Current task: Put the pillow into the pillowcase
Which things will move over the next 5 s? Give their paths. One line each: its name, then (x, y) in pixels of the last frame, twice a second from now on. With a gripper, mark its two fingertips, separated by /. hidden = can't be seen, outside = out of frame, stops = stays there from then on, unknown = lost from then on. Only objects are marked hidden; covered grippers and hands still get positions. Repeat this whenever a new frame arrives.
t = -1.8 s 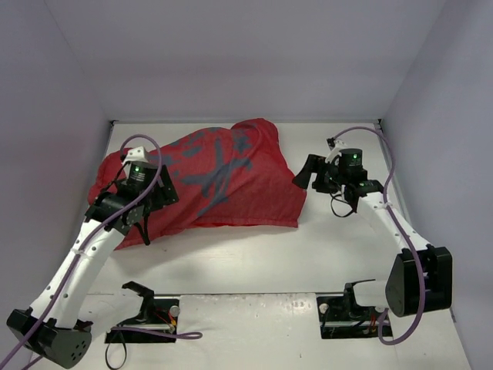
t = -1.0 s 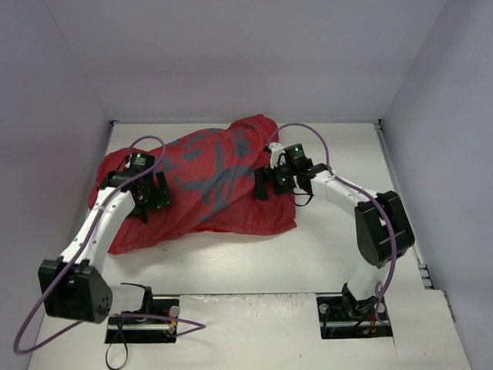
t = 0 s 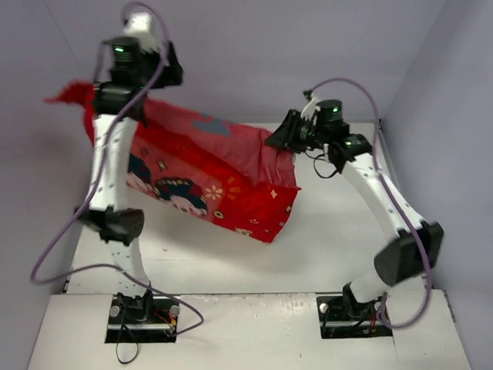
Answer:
red printed pillowcase: (197, 166) (185, 185) (189, 200) (189, 170) (190, 160) (189, 157) (198, 158) (212, 166) (204, 185) (199, 183) (199, 183)
white pillow: hidden hidden hidden hidden hidden hidden hidden (215, 167) (205, 185) (200, 184) (200, 184)
left gripper: (169, 43)/(149, 54) (166, 77)/(146, 86) (181, 174)/(163, 180) (177, 132)/(161, 139) (141, 153)/(126, 166) (118, 189)/(102, 204) (110, 173)/(93, 188) (113, 140)/(94, 155) (189, 148)/(170, 156) (242, 174)/(225, 173) (257, 181)/(241, 178)
right gripper: (266, 141)/(269, 144) (263, 149)/(285, 152) (278, 192)/(301, 195) (254, 213)/(278, 212) (213, 196)/(234, 206) (183, 199)/(197, 207) (215, 164)/(222, 167) (264, 122)/(267, 124) (248, 150)/(259, 155) (279, 152)/(291, 164) (287, 204)/(299, 215)

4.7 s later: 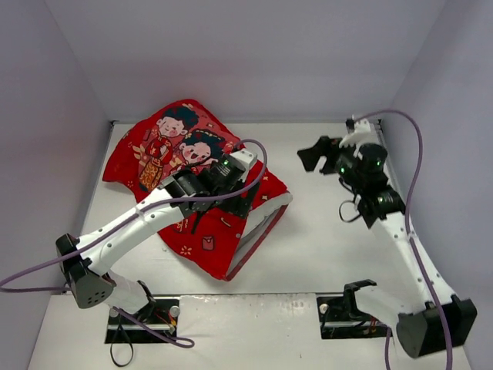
red printed pillowcase: (199, 183) (198, 183) (197, 183) (192, 180) (185, 176) (180, 174) (180, 174) (180, 174) (183, 173) (189, 175) (191, 180)
white pillow: (200, 184) (200, 184) (198, 184) (192, 180) (185, 175) (178, 172) (178, 172) (178, 172) (180, 172) (185, 174) (187, 177)
left gripper: (257, 185)/(240, 180) (257, 184)/(243, 180) (255, 193)/(246, 189) (259, 190)/(255, 187) (257, 198)/(249, 195) (246, 215)/(230, 211) (231, 239)/(217, 232) (222, 252)/(212, 246) (210, 252)/(206, 250) (210, 242)/(200, 240) (226, 226)/(208, 223)
right gripper: (300, 153)/(310, 170) (282, 205)/(294, 216) (267, 210)/(279, 218) (255, 200)/(265, 207) (259, 188)/(267, 197) (275, 181)/(284, 192) (270, 161)/(280, 171) (269, 165)/(277, 172) (284, 157)/(286, 160) (305, 145)/(309, 151) (289, 153)/(297, 161)

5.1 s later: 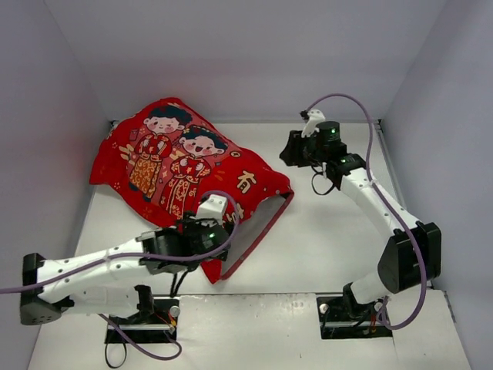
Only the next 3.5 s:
red printed pillowcase: (191, 180) (191, 180) (190, 179) (184, 175) (182, 179) (194, 188) (215, 194) (217, 195)
left gripper: (229, 224)/(211, 220) (247, 220)/(230, 213) (249, 215)/(239, 209) (246, 207)/(241, 203) (257, 200)/(252, 197) (276, 189)/(267, 184) (295, 171)/(277, 163) (152, 135)/(130, 143)
right gripper: (280, 156)/(289, 165) (277, 191)/(288, 199) (260, 211)/(270, 217) (243, 201)/(252, 207) (261, 179)/(269, 187) (300, 172)/(311, 181) (340, 178)/(358, 185) (355, 175)/(375, 184)

